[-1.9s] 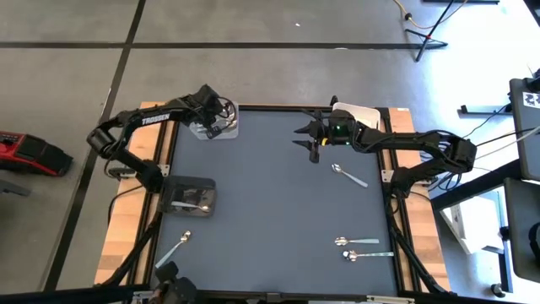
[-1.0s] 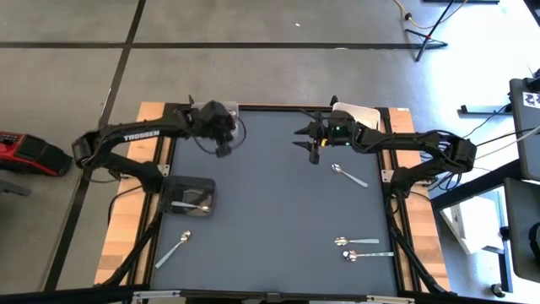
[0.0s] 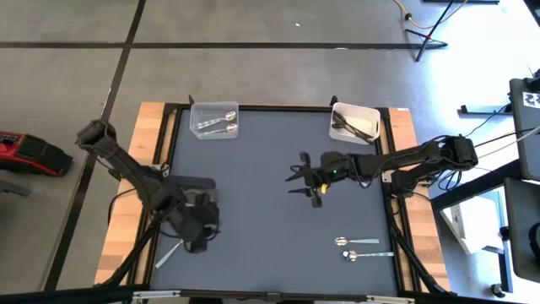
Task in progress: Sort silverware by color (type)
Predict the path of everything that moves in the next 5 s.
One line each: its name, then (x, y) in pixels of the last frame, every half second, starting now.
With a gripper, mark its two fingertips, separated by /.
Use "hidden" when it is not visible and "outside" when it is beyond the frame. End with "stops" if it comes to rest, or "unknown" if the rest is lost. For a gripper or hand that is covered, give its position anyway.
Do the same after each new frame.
silver spoon with pale blue handle: (174, 248) (174, 248) (174, 248) (184, 246) (194, 243) (202, 233) (193, 203) (189, 198) stops
robot's left gripper: (221, 224)/(221, 231) (188, 241)/(190, 246) (171, 248)/(175, 252) (176, 249)/(178, 251) (190, 247)/(190, 249) (213, 228)/(214, 230) (204, 189)/(205, 191) (193, 182)/(193, 183) (190, 185)/(191, 187) (190, 185)/(191, 187) (189, 186)/(191, 192)
robot's right gripper: (288, 191)/(286, 181) (290, 195)/(287, 186) (291, 196)/(289, 187) (291, 196)/(289, 187) (292, 196)/(289, 187) (292, 198)/(290, 188) (290, 189)/(289, 180) (289, 168)/(289, 159) (290, 161)/(290, 152) stops

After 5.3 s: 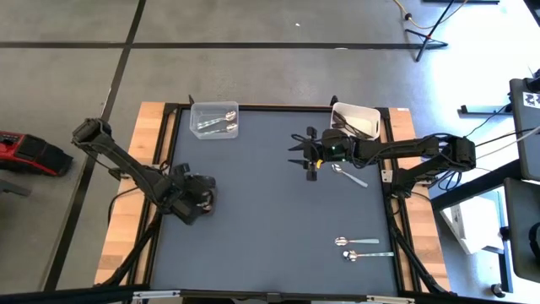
silver spoon with pale blue handle: (349, 175) (349, 175) (349, 175) (349, 175) (349, 175) (349, 175) (349, 175) (342, 176) (318, 178) (294, 180) (282, 197)
robot's left gripper: (200, 184)/(202, 191) (222, 186)/(223, 193) (232, 189)/(234, 197) (240, 192)/(241, 199) (244, 200)/(245, 208) (244, 200)/(245, 208) (246, 201)/(247, 208) (246, 203)/(248, 213) (247, 198)/(249, 208) (249, 189)/(253, 198) (263, 194)/(266, 204)
robot's right gripper: (288, 160)/(288, 151) (288, 160)/(288, 151) (291, 156)/(292, 146) (321, 162)/(324, 154) (346, 174)/(351, 167) (346, 179)/(349, 174) (345, 177)/(346, 176) (343, 175)/(344, 174) (321, 174)/(321, 174) (289, 180)/(289, 180) (275, 198)/(275, 198)

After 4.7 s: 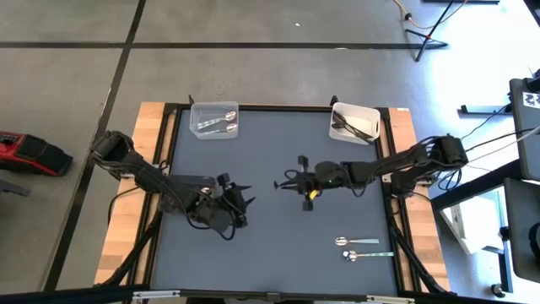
silver spoon with pale blue handle: (289, 187) (279, 202) (276, 203) (276, 204) (270, 209) (256, 211) (211, 192) hidden hidden hidden hidden
robot's left gripper: (251, 188)/(255, 197) (268, 196)/(271, 206) (273, 198)/(275, 209) (276, 205)/(276, 206) (274, 209)/(274, 210) (263, 209)/(263, 210) (218, 192)/(218, 193) (194, 188)/(194, 189) (191, 189)/(193, 193) (222, 190)/(224, 197) (259, 219)/(259, 227)
robot's right gripper: (282, 186)/(282, 186) (273, 201)/(273, 201) (271, 204)/(271, 204) (271, 205)/(271, 205) (273, 206)/(272, 199) (287, 198)/(286, 187) (289, 199)/(288, 188) (289, 199)/(288, 188) (289, 199)/(288, 188) (288, 201)/(287, 190) (291, 207)/(289, 196)

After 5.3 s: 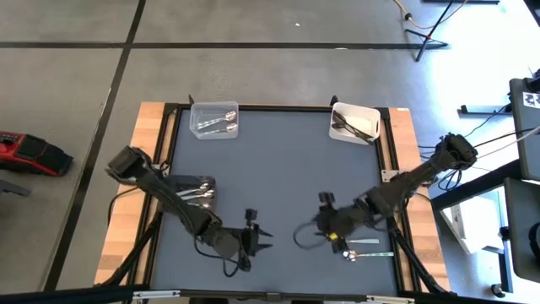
silver spoon with pale blue handle: (356, 241) (356, 241) (356, 241) (355, 240) (334, 230) (305, 232) (297, 234) (294, 232) (291, 232) (280, 232) (269, 232)
robot's left gripper: (272, 236)/(271, 244) (286, 257)/(285, 265) (282, 262)/(282, 270) (282, 258)/(283, 266) (286, 249)/(287, 257) (274, 238)/(275, 245) (282, 227)/(284, 234) (290, 227)/(292, 234) (299, 231)/(299, 237) (300, 234)/(300, 234) (293, 239)/(293, 239)
robot's right gripper: (313, 232)/(310, 220) (354, 252)/(353, 241) (360, 245)/(359, 234) (358, 239)/(358, 238) (336, 231)/(336, 230) (303, 234)/(302, 233) (295, 232)/(294, 231) (292, 232)/(291, 231) (290, 233)/(290, 231) (290, 234)/(290, 233) (294, 236)/(291, 228)

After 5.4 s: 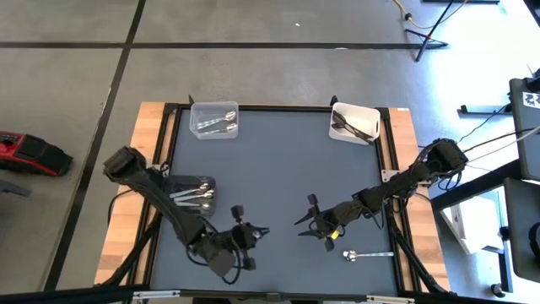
silver spoon with pale blue handle: (261, 231) (223, 203) hidden (197, 203) (195, 202) hidden hidden (195, 202) stops
shiny silver spoon: (367, 255) (367, 255) (367, 255) (367, 255) (367, 255) (367, 255) (367, 255) (367, 255) (367, 255) (367, 255) (345, 250)
robot's left gripper: (270, 229)/(270, 229) (236, 204)/(236, 204) (208, 191)/(208, 191) (193, 193)/(193, 193) (193, 194)/(195, 198) (205, 195)/(208, 200) (249, 224)/(250, 230) (265, 248)/(265, 254) (269, 257)/(269, 264) (269, 256)/(269, 262) (277, 242)/(278, 249)
robot's right gripper: (297, 234)/(294, 225) (297, 234)/(294, 225) (297, 234)/(294, 225) (297, 234)/(294, 225) (297, 234)/(294, 225) (297, 234)/(294, 225) (297, 234)/(294, 225) (332, 245)/(330, 236) (366, 260)/(365, 250) (368, 256)/(368, 247) (349, 248)/(349, 247)

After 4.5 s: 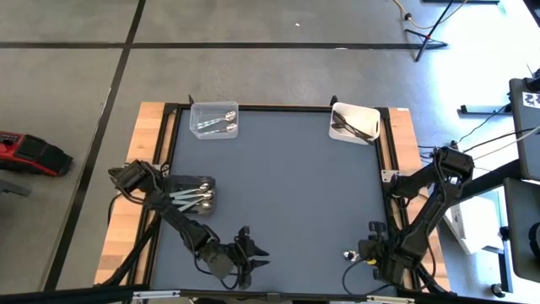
shiny silver spoon: (367, 255) (345, 250) (319, 236) (299, 215) (285, 195) (271, 174) (263, 155) (258, 161) (249, 167) (245, 166) (243, 165)
robot's left gripper: (269, 256)/(269, 262) (277, 242)/(278, 249) (279, 225)/(280, 235) (274, 203)/(276, 213) (259, 173)/(261, 183) (253, 153)/(257, 162) (254, 159)/(255, 169) (250, 159)/(250, 169) (250, 163)/(250, 173) (250, 165)/(250, 167) (250, 165)/(250, 166)
robot's right gripper: (368, 256)/(368, 247) (349, 248)/(349, 247) (313, 240)/(313, 239) (294, 210)/(294, 210) (285, 177)/(285, 177) (272, 166)/(272, 166) (261, 157)/(261, 156) (257, 161)/(257, 161) (247, 166)/(247, 166) (242, 165)/(242, 165) (244, 166)/(244, 157)

